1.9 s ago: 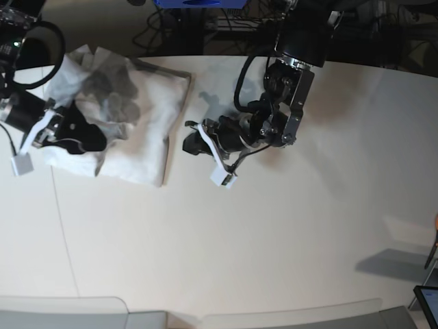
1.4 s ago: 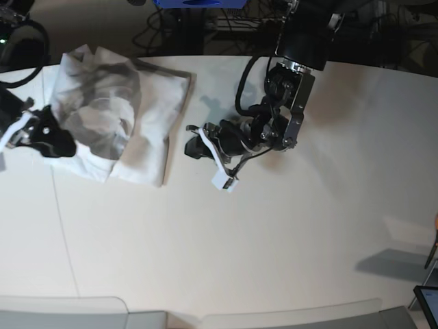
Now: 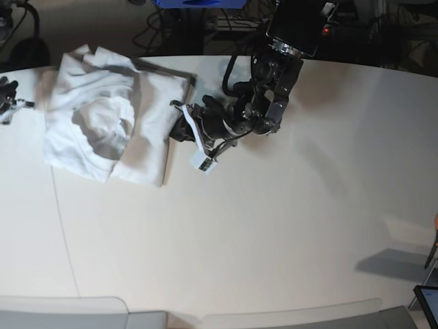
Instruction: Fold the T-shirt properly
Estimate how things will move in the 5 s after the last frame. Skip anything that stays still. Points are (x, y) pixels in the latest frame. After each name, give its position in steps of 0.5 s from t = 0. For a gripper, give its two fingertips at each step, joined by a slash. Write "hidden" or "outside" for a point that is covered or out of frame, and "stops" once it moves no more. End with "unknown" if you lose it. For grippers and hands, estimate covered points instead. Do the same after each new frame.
white T-shirt: (114, 118) (117, 125) (119, 132) (126, 152) (131, 172) (132, 174) (132, 174) (132, 174) (132, 174) (133, 174) (138, 174)
robot's left gripper: (175, 126)/(175, 126) (174, 124)/(174, 123) (169, 124)/(169, 124) (163, 149)/(163, 149) (173, 178)/(173, 178) (239, 197)/(239, 197) (235, 130)/(234, 130) (265, 126)/(265, 126) stops
robot's right gripper: (13, 120)/(13, 120) (60, 102)/(60, 102) (71, 126)/(70, 126) (83, 150)/(82, 150) (69, 176)/(69, 176) (80, 209)/(79, 210) (95, 193)/(94, 194) (151, 190)/(124, 192) (124, 196)/(96, 196) (127, 192)/(100, 191) (115, 185)/(114, 185)

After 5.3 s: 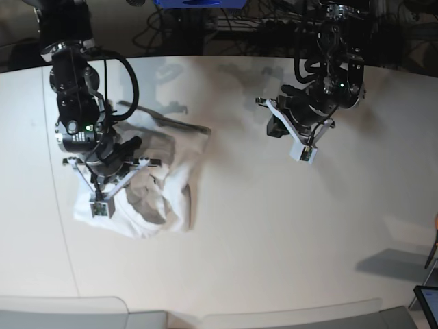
white T-shirt: (141, 173) (158, 173) (163, 174) (163, 174) (163, 175) (163, 177) (160, 183) (155, 189) stops
robot's left gripper: (267, 127)/(267, 127) (261, 129)/(261, 129) (238, 146)/(238, 146) (236, 129)/(236, 129) (230, 124)/(229, 124) (216, 139)/(215, 139) (217, 178)/(217, 178) (199, 210)/(198, 210) (239, 218)/(238, 217) (197, 171)/(197, 171) (179, 175)/(179, 175)
robot's right gripper: (132, 179)/(131, 179) (148, 192)/(147, 192) (157, 183)/(155, 183) (130, 197)/(116, 195) (82, 223)/(82, 223) (93, 211)/(93, 211) (100, 184)/(99, 184) (101, 157)/(100, 158) (53, 183)/(53, 183) (79, 187)/(79, 187) (107, 181)/(106, 181)

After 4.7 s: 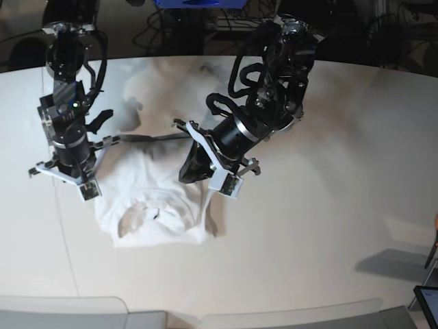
robot's left gripper: (180, 170)/(180, 169) (185, 174)/(185, 174) (211, 172)/(210, 172) (186, 192)/(186, 192) (194, 204)/(194, 204) (219, 202)/(218, 202) (179, 202)/(179, 202) (193, 160)/(193, 160) (208, 181)/(208, 181) (191, 189)/(191, 189) (203, 164)/(203, 164)
robot's right gripper: (89, 183)/(88, 183) (108, 182)/(107, 182) (118, 177)/(118, 177) (120, 176)/(119, 176) (121, 167)/(120, 168) (118, 165)/(117, 165) (115, 192)/(115, 193) (119, 183)/(118, 184) (112, 198)/(111, 199) (111, 195)/(111, 195) (115, 165)/(114, 165)

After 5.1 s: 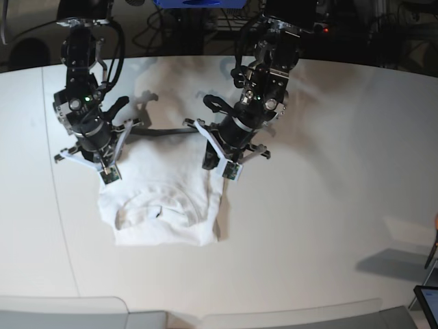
white T-shirt: (159, 186) (159, 186) (159, 186) (159, 186) (159, 186) (159, 186) (159, 186) (159, 186) (158, 187) (154, 187) (142, 189)
robot's left gripper: (204, 161)/(204, 161) (209, 155)/(209, 154) (243, 176)/(243, 176) (312, 167)/(312, 166) (307, 156)/(307, 156) (309, 127)/(309, 127) (300, 136)/(299, 136) (257, 179)/(257, 179) (219, 173)/(219, 173) (202, 179)/(202, 179) (186, 181)/(186, 181)
robot's right gripper: (115, 163)/(114, 163) (118, 158)/(118, 159) (128, 169)/(127, 170) (86, 172)/(86, 172) (105, 134)/(104, 134) (93, 123)/(93, 123) (92, 140)/(92, 140) (94, 151)/(94, 151) (90, 149)/(89, 149) (72, 152)/(72, 152) (67, 152)/(66, 152)

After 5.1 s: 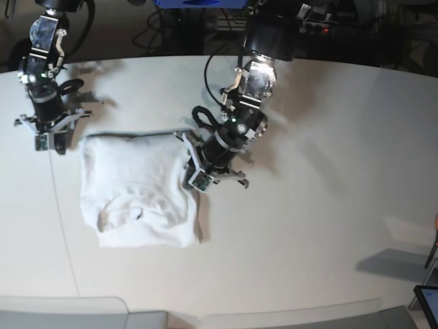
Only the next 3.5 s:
robot's left gripper: (194, 183)/(194, 183) (267, 164)/(267, 164) (275, 96)/(275, 96) (266, 36)/(266, 36) outside (247, 20)/(247, 20) (256, 21)/(256, 21) (252, 23)/(251, 23)
robot's right gripper: (67, 152)/(66, 152) (67, 147)/(67, 147) (73, 101)/(73, 101) (88, 38)/(87, 38) (123, 14)/(123, 14) (137, 21)/(137, 21) (140, 23)/(140, 23) (140, 27)/(140, 27)

